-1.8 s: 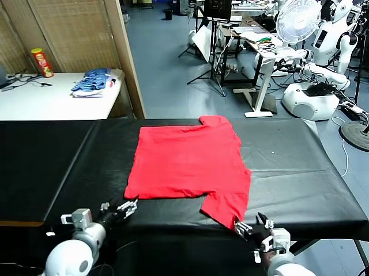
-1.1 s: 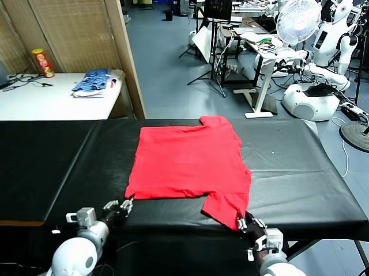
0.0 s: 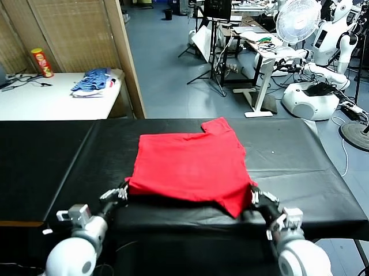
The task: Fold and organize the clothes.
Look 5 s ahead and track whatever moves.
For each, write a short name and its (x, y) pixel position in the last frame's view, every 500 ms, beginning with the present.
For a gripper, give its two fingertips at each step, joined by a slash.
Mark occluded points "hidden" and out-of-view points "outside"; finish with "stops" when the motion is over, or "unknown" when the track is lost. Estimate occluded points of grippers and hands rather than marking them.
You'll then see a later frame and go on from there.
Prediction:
red T-shirt: (193, 165) (192, 162) (192, 160) (192, 160) (189, 169) (184, 177) (183, 179) (183, 179) (183, 179) (182, 179) (180, 178)
robot's left gripper: (129, 180)/(131, 180) (130, 171)/(132, 171) (120, 177)/(140, 178) (128, 190)/(141, 189) (126, 193)/(127, 193) (114, 211)/(120, 212) (100, 196)/(124, 198) (118, 149)/(137, 149) (126, 150)/(144, 150) (136, 149)/(138, 149) (127, 140)/(129, 141)
robot's right gripper: (246, 168)/(245, 168) (242, 162)/(237, 163) (257, 179)/(236, 183) (247, 186)/(244, 187) (248, 206)/(247, 206) (253, 208)/(235, 213) (265, 160)/(242, 164) (246, 137)/(227, 139) (234, 139)/(217, 140) (223, 138)/(221, 138) (227, 139)/(225, 139)

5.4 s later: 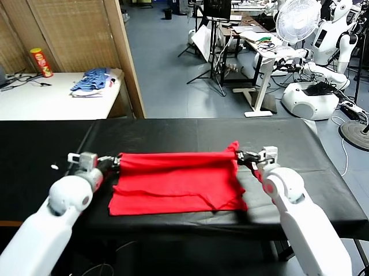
red T-shirt: (178, 182) (178, 189) (179, 190) (179, 190) (179, 190) (178, 190) (178, 189) (178, 189) (178, 189) (169, 189) (133, 187)
robot's left gripper: (122, 155)/(124, 155) (117, 173)/(119, 174) (118, 183)/(125, 185) (120, 170)/(140, 173) (126, 171)/(141, 171) (126, 168)/(128, 168) (120, 170)/(124, 170) (108, 176)/(129, 174) (116, 188)/(130, 186) (119, 183)/(121, 183) (76, 175)/(79, 175)
robot's right gripper: (236, 154)/(234, 154) (233, 170)/(232, 170) (245, 170)/(230, 173) (249, 158)/(228, 161) (231, 166)/(223, 167) (228, 166)/(226, 166) (236, 167)/(224, 168) (246, 163)/(225, 164) (247, 160)/(225, 162) (249, 158)/(227, 161) (249, 161)/(227, 163)

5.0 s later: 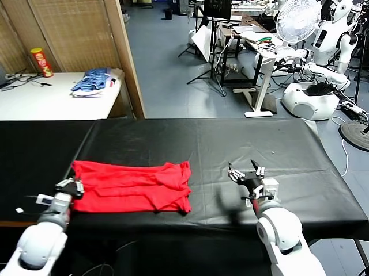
red T-shirt: (133, 187) (153, 185) (158, 186) (157, 187) (157, 187) (157, 187) (156, 186) (126, 180) (93, 172) (109, 178) (125, 186)
robot's left gripper: (76, 175)/(79, 175) (147, 176)/(149, 176) (170, 177)/(172, 177) (161, 169)/(181, 169) (124, 178)/(145, 175) (122, 183)/(139, 176) (131, 186)/(136, 182) (112, 174)/(114, 174) (57, 154)/(60, 154) (114, 170)/(116, 170) (150, 172)/(171, 180)
robot's right gripper: (249, 161)/(227, 163) (255, 166)/(232, 168) (250, 166)/(228, 168) (215, 163)/(194, 170) (195, 167)/(177, 179) (199, 162)/(178, 169) (204, 155)/(183, 160) (230, 166)/(208, 170) (236, 173)/(213, 176) (233, 177)/(211, 182) (195, 187)/(175, 191)

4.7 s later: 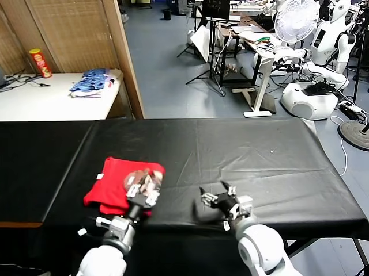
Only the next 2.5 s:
red T-shirt: (125, 185) (126, 186) (143, 180) (163, 174) stops
robot's left gripper: (142, 177)/(148, 179) (141, 167)/(165, 175) (125, 172)/(150, 177) (115, 181)/(141, 185) (107, 198)/(133, 201) (98, 229)/(124, 229)
robot's right gripper: (222, 181)/(201, 186) (177, 183)/(157, 187) (157, 181)/(152, 182) (200, 158)/(191, 164) (240, 176)/(218, 183) (261, 221)/(234, 224)

